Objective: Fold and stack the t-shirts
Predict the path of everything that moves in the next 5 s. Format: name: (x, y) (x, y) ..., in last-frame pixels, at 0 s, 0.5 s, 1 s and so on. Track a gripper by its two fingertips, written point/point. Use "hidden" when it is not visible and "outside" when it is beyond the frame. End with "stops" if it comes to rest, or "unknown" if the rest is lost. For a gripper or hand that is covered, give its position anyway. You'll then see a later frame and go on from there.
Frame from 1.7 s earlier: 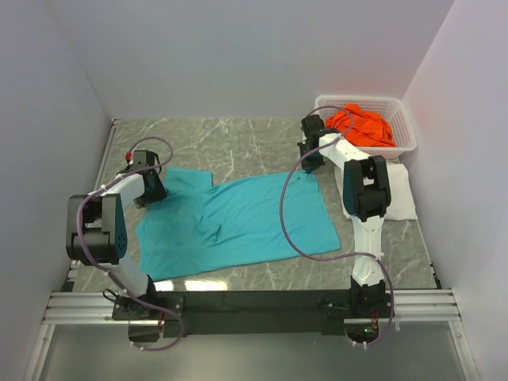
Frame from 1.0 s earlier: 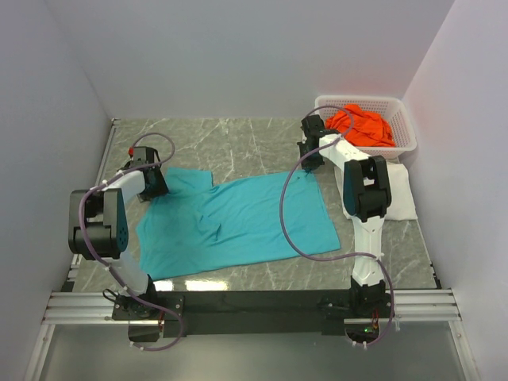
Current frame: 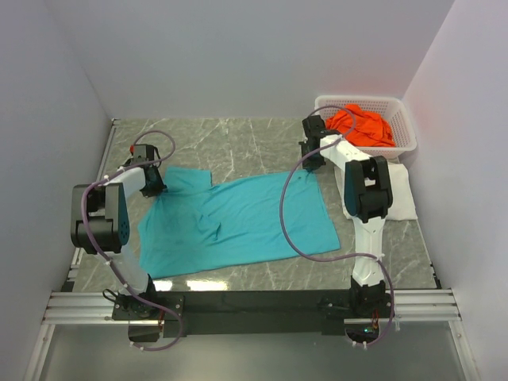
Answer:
robot's left gripper: (158, 194)/(158, 194) (150, 197)/(157, 194) (142, 197)/(150, 192) (151, 194)/(160, 190) (161, 186)/(170, 183) (165, 177)/(175, 174) (147, 175)/(161, 170) (154, 190)/(163, 187) (158, 189)/(159, 189) (153, 192)/(153, 192) (151, 192)/(151, 192)
robot's right gripper: (309, 170)/(309, 170) (316, 161)/(316, 161) (315, 161)/(315, 161) (315, 160)/(315, 160) (315, 162)/(315, 162) (315, 162)/(315, 162) (315, 162)/(315, 162) (315, 163)/(315, 163) (315, 163)/(315, 163) (320, 165)/(320, 165) (319, 162)/(319, 162)

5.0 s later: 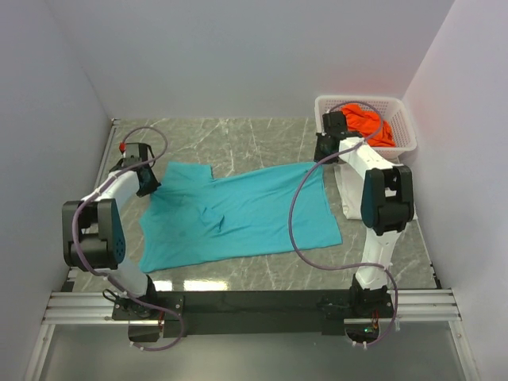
teal t-shirt: (234, 216) (235, 217) (235, 221) (235, 224) stops
robot's left gripper: (151, 191)/(151, 191) (148, 195)/(148, 195) (147, 200)/(147, 200) (146, 204)/(146, 204) (146, 208)/(146, 208) (148, 217)/(148, 217) (143, 225)/(154, 216) (143, 199)/(162, 187) (161, 194)/(175, 189) (165, 195)/(176, 191) (171, 191)/(171, 191)
robot's right gripper: (319, 162)/(319, 162) (321, 164)/(321, 164) (325, 173)/(325, 173) (327, 182)/(327, 182) (329, 184)/(329, 184) (329, 194)/(329, 194) (325, 200)/(330, 202) (299, 186)/(310, 189) (236, 182)/(245, 182) (212, 193)/(220, 193) (208, 197)/(208, 197)

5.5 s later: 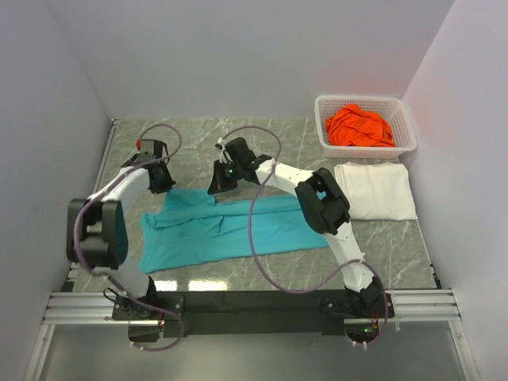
robot's left gripper: (169, 190)/(169, 190) (170, 216)/(170, 216) (174, 235)/(174, 235) (177, 247)/(177, 247) (175, 250)/(178, 247) (172, 240)/(184, 229) (168, 232)/(178, 225) (160, 230)/(170, 223) (159, 226)/(169, 218) stops
robot's right gripper: (209, 194)/(209, 194) (210, 211)/(210, 211) (218, 232)/(218, 232) (223, 236)/(223, 236) (224, 236)/(225, 236) (240, 214)/(248, 211) (241, 195)/(249, 193) (233, 209)/(241, 207) (232, 212)/(240, 211) (235, 226)/(243, 224) (248, 231)/(255, 229)

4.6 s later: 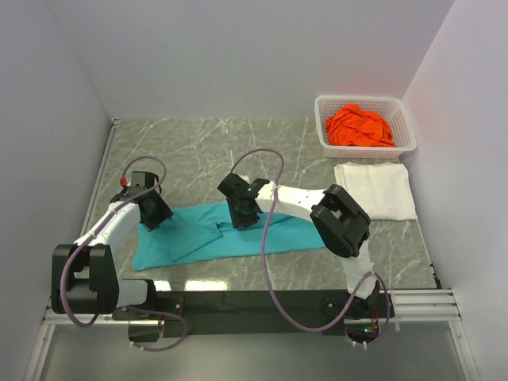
teal t-shirt: (234, 231) (233, 231) (233, 231) (234, 228) (231, 221) (213, 219) (207, 212) stops
robot's left gripper: (159, 225)/(169, 218) (161, 224)/(171, 217) (158, 223)/(168, 214) (161, 224)/(170, 216) (168, 175)/(179, 168) (179, 150)/(194, 146) (183, 143)/(202, 138) (168, 127)/(191, 116) (182, 165)/(201, 157) (193, 160)/(209, 154) (202, 162)/(218, 156)
robot's right gripper: (237, 228)/(245, 226) (253, 224)/(261, 223) (278, 220)/(286, 218) (278, 227)/(286, 225) (255, 249)/(262, 245) (215, 256)/(222, 251) (215, 248)/(224, 243) (248, 237)/(259, 233) (267, 245)/(277, 241) (274, 244)/(285, 240) (277, 246)/(287, 242)

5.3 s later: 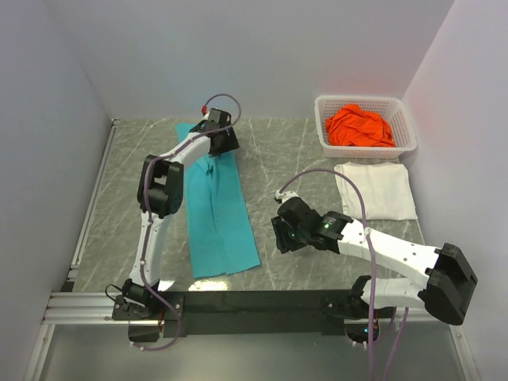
teal t-shirt: (216, 202) (220, 200) (221, 199) (221, 199) (221, 200) (221, 201) (222, 204) (222, 201) (220, 186) (220, 179) (220, 177)
robot's left gripper: (221, 154)/(236, 149) (222, 144)/(243, 137) (185, 207)/(205, 197) (182, 255)/(199, 245) (184, 267)/(199, 259) (188, 270)/(198, 266) (198, 272)/(198, 272) (204, 266)/(204, 266) (197, 224)/(197, 224) (197, 201)/(197, 201) (198, 196)/(198, 196)
robot's right gripper: (278, 246)/(288, 242) (278, 245)/(289, 242) (260, 254)/(271, 252) (249, 261)/(259, 260) (249, 265)/(258, 264) (246, 267)/(256, 266) (256, 268)/(256, 268) (256, 258)/(256, 258) (250, 214)/(250, 214) (248, 201)/(248, 201) (249, 196)/(249, 196)

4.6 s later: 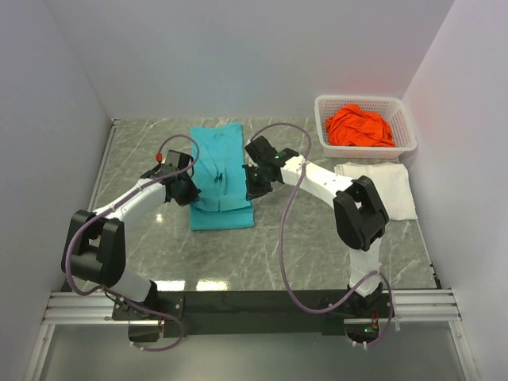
robot's left gripper: (197, 199)/(197, 199) (198, 199)/(198, 199) (194, 200)/(200, 196) (200, 199)/(205, 195) (210, 223)/(211, 223) (214, 222)/(214, 222) (209, 220)/(210, 219) (201, 209)/(202, 209) (197, 226)/(197, 225) (193, 212)/(195, 210) (197, 195)/(197, 194)
robot's right gripper: (248, 198)/(248, 198) (249, 196)/(249, 196) (247, 194)/(252, 193) (234, 192)/(235, 191) (228, 214)/(229, 213) (231, 184)/(232, 184) (242, 168)/(246, 167) (246, 201)/(251, 200) (251, 216)/(255, 217) (252, 196)/(255, 197) (246, 180)/(248, 181)

